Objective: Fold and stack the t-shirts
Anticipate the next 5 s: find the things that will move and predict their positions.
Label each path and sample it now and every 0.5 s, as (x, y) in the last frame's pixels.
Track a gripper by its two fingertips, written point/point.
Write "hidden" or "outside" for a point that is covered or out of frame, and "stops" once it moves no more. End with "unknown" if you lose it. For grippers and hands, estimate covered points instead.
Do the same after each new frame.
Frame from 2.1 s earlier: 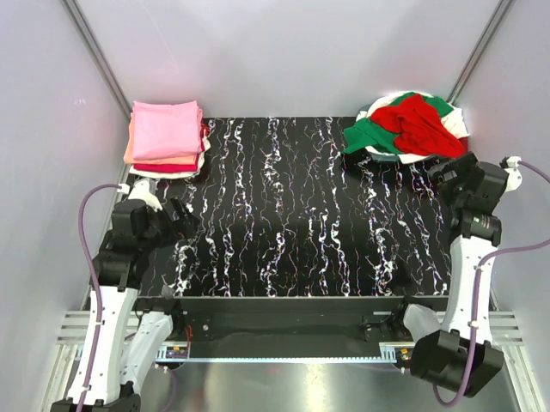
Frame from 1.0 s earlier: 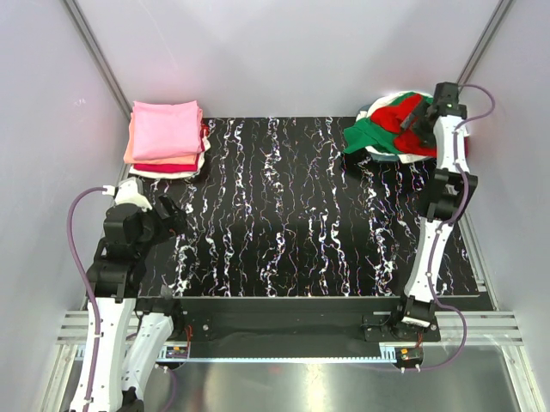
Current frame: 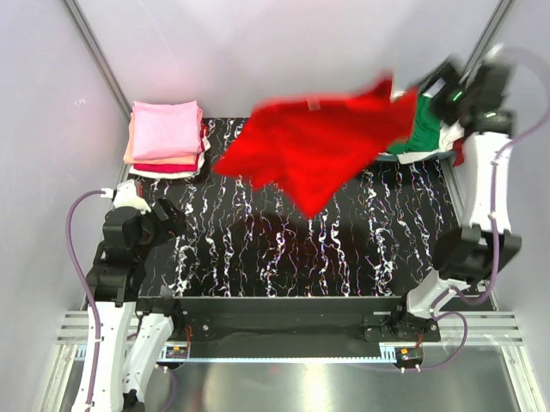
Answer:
red t-shirt: (315, 142) (301, 215) (301, 215) (301, 215) (301, 215) (301, 215) (302, 215) (328, 205) (345, 204) (342, 216) (342, 216)
left gripper: (185, 223)/(162, 199) (197, 229)/(176, 202) (216, 244)/(201, 215) (211, 242)/(193, 215) (170, 234)/(144, 217) (167, 241)/(142, 224) (167, 242)/(142, 225) (180, 231)/(156, 210) (220, 222)/(202, 195) (261, 230)/(254, 199) (277, 231)/(273, 200)
right gripper: (416, 88)/(432, 110) (380, 168)/(396, 202) (303, 220)/(333, 231) (282, 218)/(307, 230) (194, 205)/(204, 235) (190, 222)/(206, 249) (207, 243)/(213, 250) (315, 214)/(319, 219) (396, 204)/(400, 211) (380, 234)/(385, 239) (379, 235)/(384, 240)

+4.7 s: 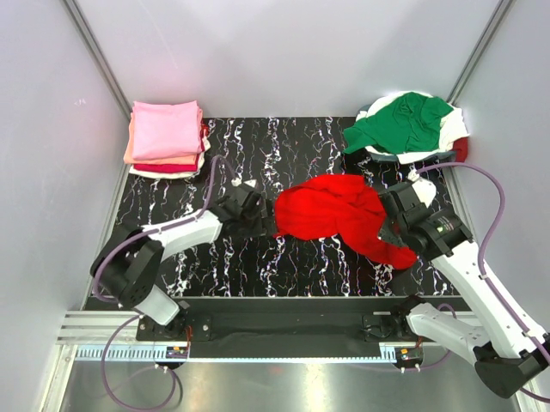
red t-shirt: (342, 216) (342, 216) (343, 216) (329, 192) (305, 220) (286, 245) (279, 252) (278, 251) (279, 235) (285, 220) (288, 215)
left gripper: (273, 233)/(269, 202) (280, 229)/(276, 199) (278, 215)/(277, 208) (202, 149)/(201, 143) (163, 151)/(162, 145) (177, 160)/(172, 140) (203, 185)/(194, 155) (212, 209)/(189, 205) (220, 196)/(192, 208) (231, 182)/(204, 193) (234, 182)/(219, 165)
right gripper: (380, 234)/(385, 239) (378, 236)/(383, 241) (377, 236)/(382, 241) (458, 181)/(459, 189) (434, 128)/(435, 136) (366, 111)/(377, 117) (321, 149)/(343, 155) (313, 189)/(341, 197) (310, 177)/(340, 185) (318, 161)/(346, 171) (332, 164)/(361, 174)

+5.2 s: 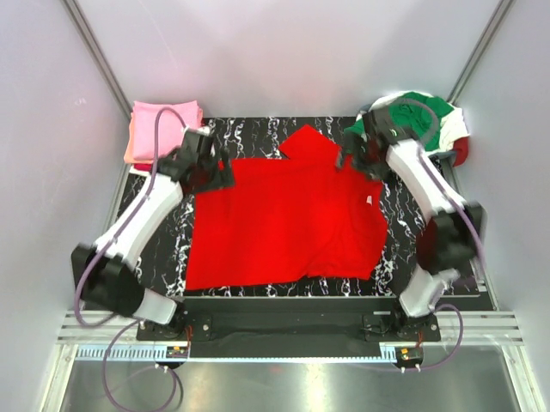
red t-shirt: (288, 215) (288, 215) (286, 214) (276, 206) (271, 201) (271, 200) (271, 200) (271, 200) (271, 200) (275, 203) (290, 216)
left gripper: (232, 184)/(224, 153) (221, 242)/(208, 209) (218, 241)/(204, 207) (206, 232)/(191, 198) stops
right gripper: (338, 167)/(368, 177) (358, 258)/(384, 280) (360, 254)/(375, 267) (347, 199)/(355, 205) (326, 173)/(342, 184) (324, 194)/(339, 202) (326, 204)/(338, 209) (328, 207)/(338, 211) (333, 209)/(338, 211) (347, 213)/(352, 215) (373, 279)/(376, 282)

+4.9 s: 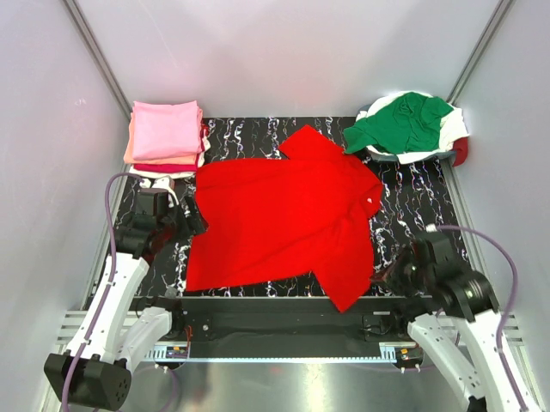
red t-shirt: (290, 215) (291, 218) (291, 219) (291, 219) (291, 219) (291, 219) (292, 214) (291, 199) stops
left gripper: (205, 230)/(190, 197) (206, 230)/(191, 197) (214, 262)/(202, 228) (218, 274)/(195, 272) (213, 273)/(189, 291) (204, 272)/(192, 281) (199, 254)/(193, 257) (200, 222)/(195, 225) (203, 215)/(197, 216) (206, 206)/(182, 211) (198, 202)/(173, 214)
right gripper: (373, 277)/(376, 281) (370, 290)/(373, 293) (367, 293)/(370, 297) (364, 292)/(368, 296) (362, 292)/(366, 295) (364, 286)/(368, 290) (366, 249)/(370, 253) (357, 185)/(362, 188) (349, 158)/(354, 162) (344, 151)/(360, 158) (344, 169)/(370, 180)

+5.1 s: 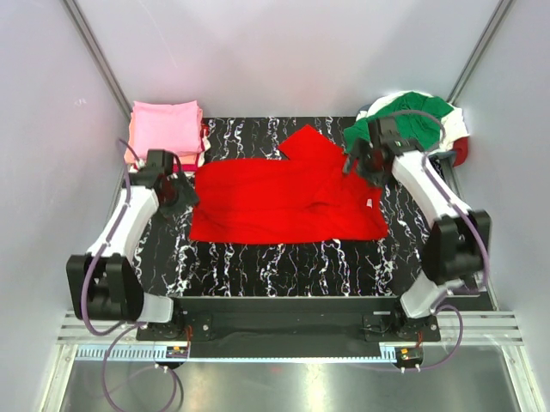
red t-shirt: (291, 196) (291, 196) (290, 196) (289, 209) (293, 211) stops
left gripper: (197, 202)/(172, 215) (203, 220)/(179, 232) (196, 228)/(190, 232) (191, 246)/(172, 259) (196, 232)/(174, 245) (186, 229)/(172, 209) (181, 230)/(170, 196) (180, 230)/(169, 196) (180, 230)/(169, 196) (185, 230)/(174, 197) (186, 233)/(176, 199)
right gripper: (345, 172)/(371, 184) (359, 207)/(380, 223) (371, 227)/(377, 233) (380, 229)/(388, 238) (371, 214)/(394, 235) (350, 211)/(368, 224) (343, 211)/(353, 216) (311, 184)/(325, 191) (298, 135)/(316, 145) (325, 123)/(337, 142) (316, 134)/(329, 145)

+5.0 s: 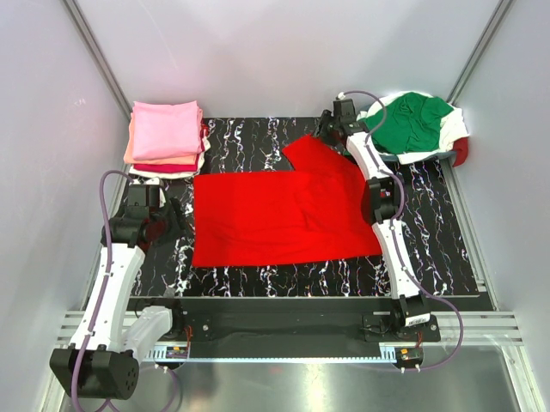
red t-shirt: (293, 211) (293, 211) (293, 210) (293, 209) (293, 209) (293, 209) (293, 213) (294, 225) stops
left gripper: (186, 233)/(176, 199) (191, 223)/(180, 191) (206, 182)/(183, 190) (209, 178)/(192, 184) (207, 177)/(200, 181) (208, 178)/(202, 181) (203, 179)/(197, 183) (201, 196)/(195, 201) (202, 185)/(190, 206) (218, 187)/(202, 200) (263, 193)/(238, 197)
right gripper: (316, 134)/(329, 145) (316, 140)/(322, 144) (324, 129)/(329, 133) (331, 125)/(336, 129) (349, 129)/(353, 133) (347, 131)/(351, 135) (356, 154)/(365, 164) (368, 196)/(379, 208) (374, 218)/(394, 234) (346, 208)/(371, 222) (326, 191)/(347, 197)

